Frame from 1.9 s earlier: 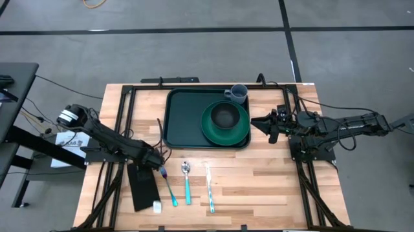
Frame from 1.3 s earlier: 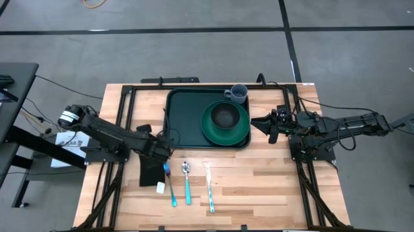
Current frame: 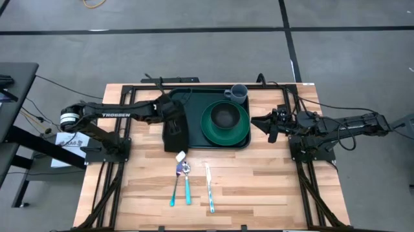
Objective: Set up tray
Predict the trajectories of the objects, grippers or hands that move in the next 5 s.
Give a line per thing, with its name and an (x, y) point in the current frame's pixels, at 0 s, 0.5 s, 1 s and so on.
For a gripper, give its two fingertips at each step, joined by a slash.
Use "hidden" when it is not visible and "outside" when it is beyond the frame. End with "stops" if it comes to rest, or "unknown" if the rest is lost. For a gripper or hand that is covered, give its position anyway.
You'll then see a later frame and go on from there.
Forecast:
black napkin with white tag: (176, 130) (181, 124) (185, 122) stops
robot's left gripper: (180, 113)/(180, 113) (179, 107)/(179, 107) (188, 103)/(188, 103) (189, 105)/(189, 105) (190, 103)/(190, 105) (188, 100)/(188, 104) (179, 120)/(181, 124) (172, 155)/(176, 158) (174, 177)/(179, 178) (174, 177)/(178, 179) (176, 184)/(180, 186)
robot's right gripper: (251, 121)/(251, 119) (251, 120)/(252, 118) (251, 119)/(252, 117) (251, 119)/(252, 117) (251, 119)/(252, 117) (251, 119)/(252, 117) (250, 124)/(251, 122) (251, 137)/(250, 134) (252, 140)/(251, 138) (252, 141)/(251, 138) (254, 149)/(253, 146)

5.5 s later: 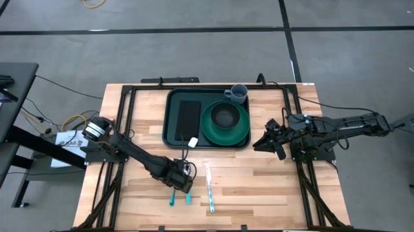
iridescent fork: (176, 184) (171, 181) (170, 181) (171, 178) (172, 171) (173, 164) (177, 138) (180, 118) stops
robot's left gripper: (175, 183)/(178, 185) (175, 182)/(179, 184) (168, 179)/(172, 181) (168, 180)/(172, 182) (170, 181)/(170, 181) (172, 160)/(172, 160) (171, 113)/(171, 113) (181, 120)/(181, 120) (181, 117)/(181, 117) stops

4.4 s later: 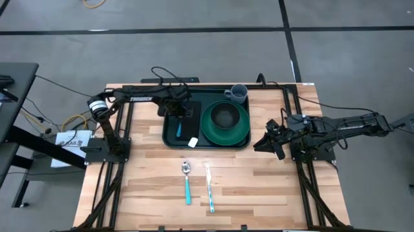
spoon with teal handle: (187, 182) (187, 182) (187, 182) (187, 182) (187, 182) (187, 182) (187, 182) (189, 181) (188, 159) (183, 120) (185, 115)
robot's left gripper: (182, 117)/(182, 117) (181, 116)/(183, 116) (182, 114)/(183, 115) (185, 132)/(187, 132) (179, 169)/(185, 170) (185, 183)/(192, 184) (185, 189)/(191, 191) (186, 189)/(188, 190) (186, 165)/(188, 165) (183, 120)/(185, 121) (184, 120)/(185, 120)

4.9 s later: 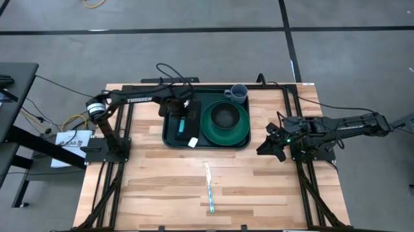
robot's left gripper: (184, 118)/(185, 119) (189, 122)/(190, 122) (188, 120)/(189, 121) (185, 121)/(190, 121) (194, 120)/(199, 122) (202, 166)/(207, 168) (208, 187)/(214, 188) (207, 196)/(212, 197) (209, 194)/(214, 194) (211, 198)/(216, 199) (208, 198)/(214, 198)

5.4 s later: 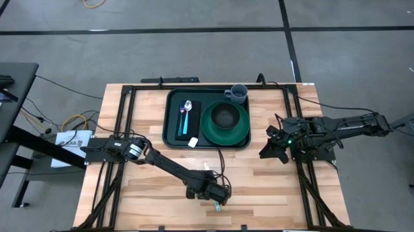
knife with blue handle: (212, 186) (212, 186) (212, 186) (213, 186) (211, 186) (203, 182) (197, 163) (197, 133) (195, 120) stops
robot's left gripper: (210, 195)/(216, 195) (213, 198)/(218, 197) (214, 198)/(219, 198) (210, 198)/(215, 198) (210, 199)/(212, 199) (202, 196)/(203, 196) (194, 178)/(195, 178) (195, 148)/(196, 148) (194, 120)/(194, 120) (192, 124)/(193, 124) (193, 126)/(193, 126)

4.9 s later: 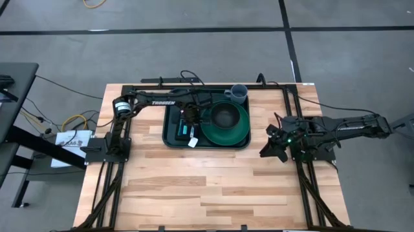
robot's left gripper: (193, 126)/(194, 126) (193, 124)/(194, 124) (192, 124)/(194, 124) (192, 124)/(194, 124) (194, 121)/(196, 121) (201, 106)/(203, 107) (202, 103)/(204, 103) (202, 101)/(205, 101) (207, 103)/(209, 105) (177, 113)/(177, 116) (154, 139)/(153, 142)
robot's right gripper: (260, 156)/(260, 154) (260, 156)/(259, 154) (260, 156)/(259, 153) (255, 140)/(256, 137) (255, 138)/(256, 135) (256, 141)/(255, 137) (263, 137)/(262, 133) (260, 141)/(259, 136) stops

